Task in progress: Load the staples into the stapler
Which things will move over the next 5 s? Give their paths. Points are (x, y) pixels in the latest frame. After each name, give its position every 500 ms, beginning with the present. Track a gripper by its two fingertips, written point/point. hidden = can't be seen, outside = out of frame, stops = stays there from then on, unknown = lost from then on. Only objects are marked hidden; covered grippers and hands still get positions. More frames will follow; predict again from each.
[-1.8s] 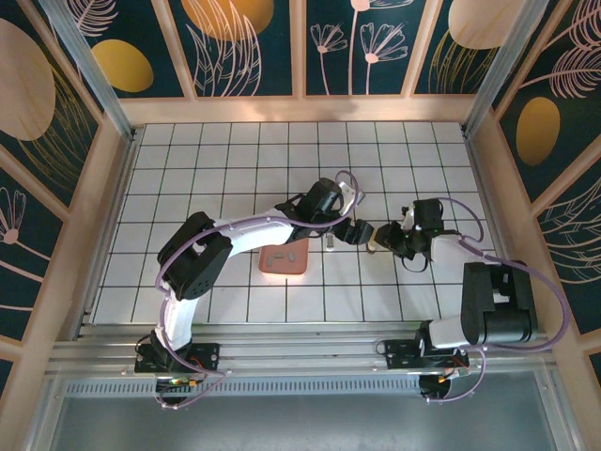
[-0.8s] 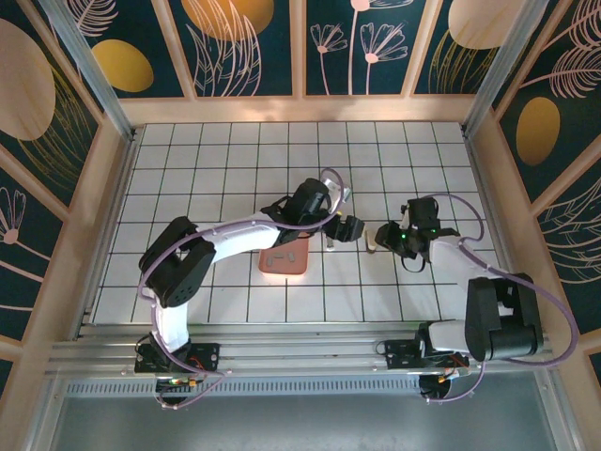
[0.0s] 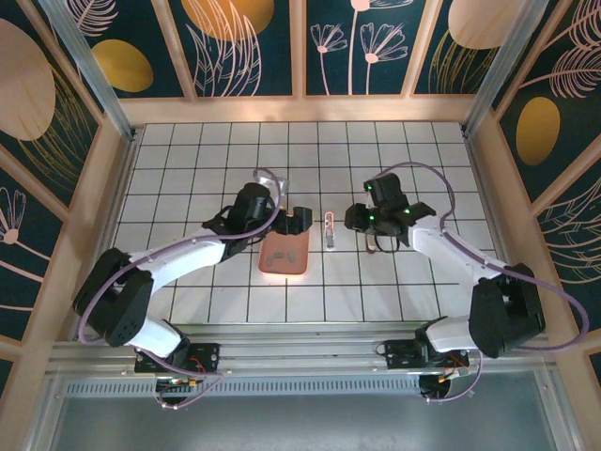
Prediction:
staple strip: (291, 256) (291, 256) (291, 256) (292, 257) (293, 257) hidden hidden hidden (348, 275) stops
robot's left gripper: (283, 208)/(310, 212) (231, 228)/(256, 223) (224, 246)/(247, 237) (219, 248)/(241, 238) (220, 251)/(242, 241) (219, 251)/(242, 242) (221, 241)/(243, 234) (239, 235)/(261, 230) (248, 234)/(270, 231) stops
robot's right gripper: (349, 220)/(360, 222) (305, 221)/(316, 220) (287, 241)/(297, 240) (287, 252)/(297, 250) (288, 255)/(296, 253) (291, 253)/(295, 252) (296, 233)/(299, 233) (323, 240)/(327, 240) (344, 266)/(348, 266) (345, 270)/(353, 270) (344, 268)/(354, 268)

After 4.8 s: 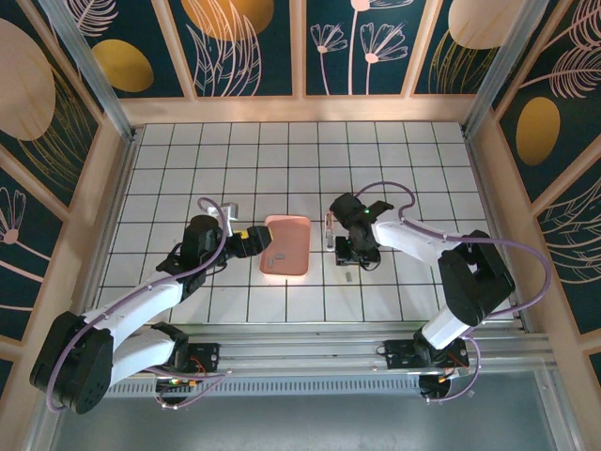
robot's left gripper: (247, 233)/(270, 230) (247, 233)/(270, 231) (247, 233)/(270, 231) (247, 234)/(270, 232) (245, 231)/(268, 229) (240, 228)/(266, 226) (242, 227)/(268, 225) (243, 224)/(269, 222) (244, 223)/(269, 221) (244, 223)/(269, 221) (246, 203)/(273, 202)
robot's right gripper: (343, 263)/(353, 264) (344, 271)/(354, 271) (344, 272)/(352, 272) (345, 273)/(351, 273) (346, 270)/(350, 271) (340, 249)/(344, 250) (332, 229)/(336, 230) (327, 231)/(331, 231) (328, 232)/(332, 232) (329, 231)/(333, 232) (340, 231)/(344, 231)

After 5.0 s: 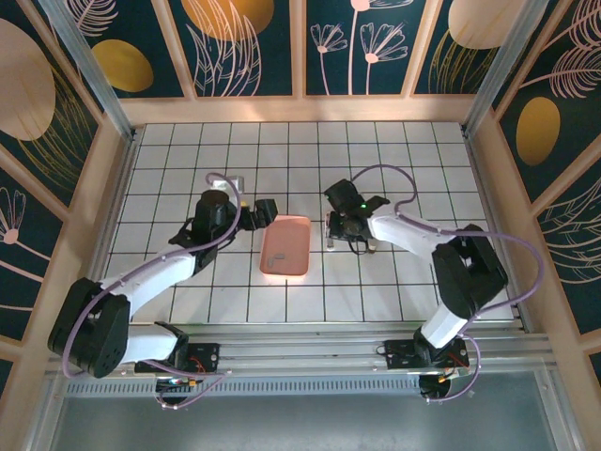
robot's left gripper: (246, 204)/(273, 202) (262, 187)/(289, 186) (228, 189)/(252, 175) (229, 176)/(253, 162) (266, 165)/(289, 159) (318, 188)/(335, 191) (328, 203)/(341, 206) (337, 208)/(347, 211) (337, 217)/(345, 219) (334, 212)/(348, 216) (331, 217)/(343, 221)
robot's right gripper: (340, 231)/(343, 231) (343, 236)/(346, 237) (296, 225)/(300, 225) (284, 241)/(290, 240) (306, 217)/(315, 220) (341, 253)/(346, 258) (341, 248)/(345, 252) (338, 247)/(341, 251) (337, 246)/(339, 250) (334, 243)/(339, 249) (331, 248)/(335, 252)

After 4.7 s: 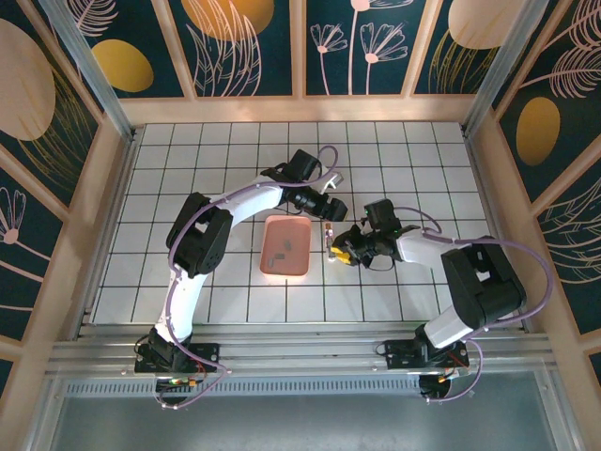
robot's left gripper: (332, 213)/(346, 217) (331, 221)/(342, 225) (334, 226)/(341, 228) (329, 231)/(336, 234) (324, 235)/(335, 240) (326, 213)/(339, 219) (334, 219)/(344, 225) (339, 225)/(346, 229) (335, 232)/(341, 237) (328, 236)/(334, 242) (325, 238)/(332, 245)

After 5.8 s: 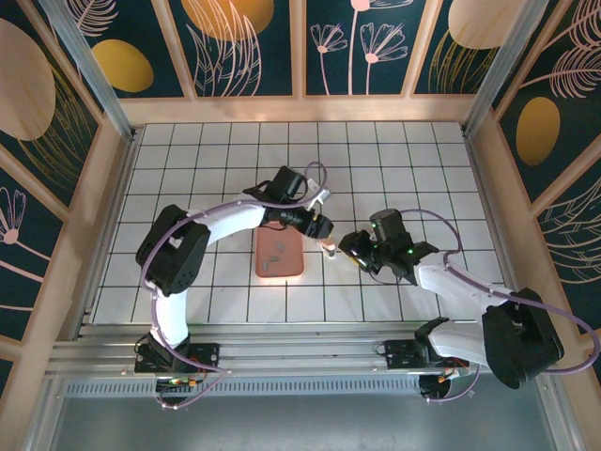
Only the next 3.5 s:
robot's left gripper: (319, 223)/(331, 230) (302, 188)/(316, 193) (295, 189)/(309, 193) (288, 190)/(303, 193) (261, 179)/(284, 182) (170, 204)/(204, 194) (156, 218)/(190, 208) (150, 214)/(183, 204)
robot's right gripper: (341, 247)/(349, 256) (331, 241)/(341, 250) (330, 248)/(337, 254) (330, 249)/(337, 256) (344, 224)/(357, 235) (411, 206)/(439, 221) (422, 220)/(452, 231) (409, 202)/(440, 208)

